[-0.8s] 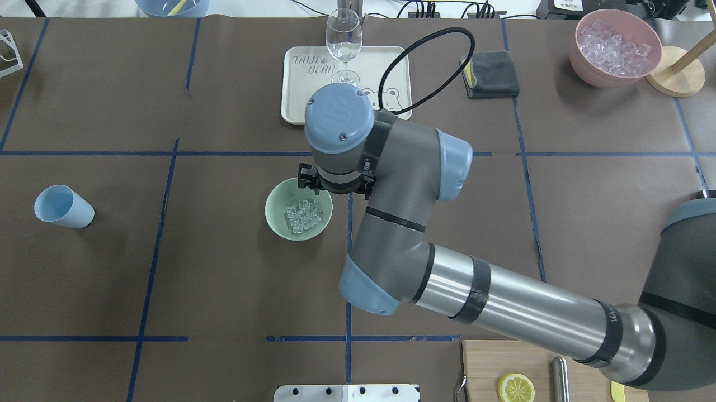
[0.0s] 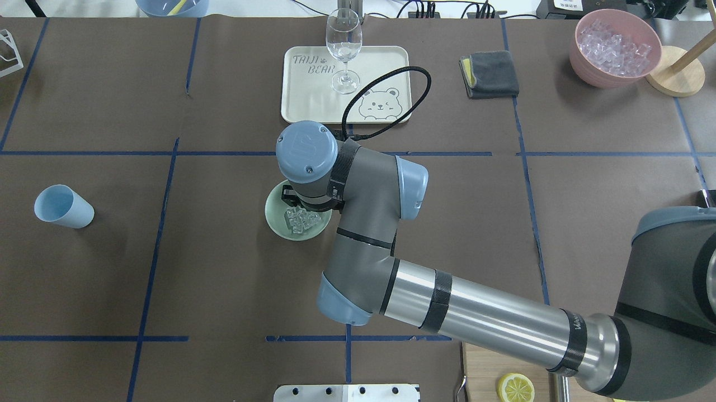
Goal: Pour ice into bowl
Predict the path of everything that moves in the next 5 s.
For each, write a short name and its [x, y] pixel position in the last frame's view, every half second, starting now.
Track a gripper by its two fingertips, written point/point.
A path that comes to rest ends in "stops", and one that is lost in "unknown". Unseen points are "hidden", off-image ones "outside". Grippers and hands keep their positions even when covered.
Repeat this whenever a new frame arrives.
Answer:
green bowl with ice: [299, 210] [293, 208] [301, 196] [360, 170] [482, 171] [575, 205] [591, 217] stops
robot's right gripper: [307, 206]/[343, 209] [323, 209]/[326, 209] [333, 201]/[335, 201] [394, 173]/[396, 174] [511, 163]/[513, 163] [598, 195]/[599, 194] [616, 208]/[617, 208] [615, 203]/[632, 198] [644, 181]/[679, 174] outside outside

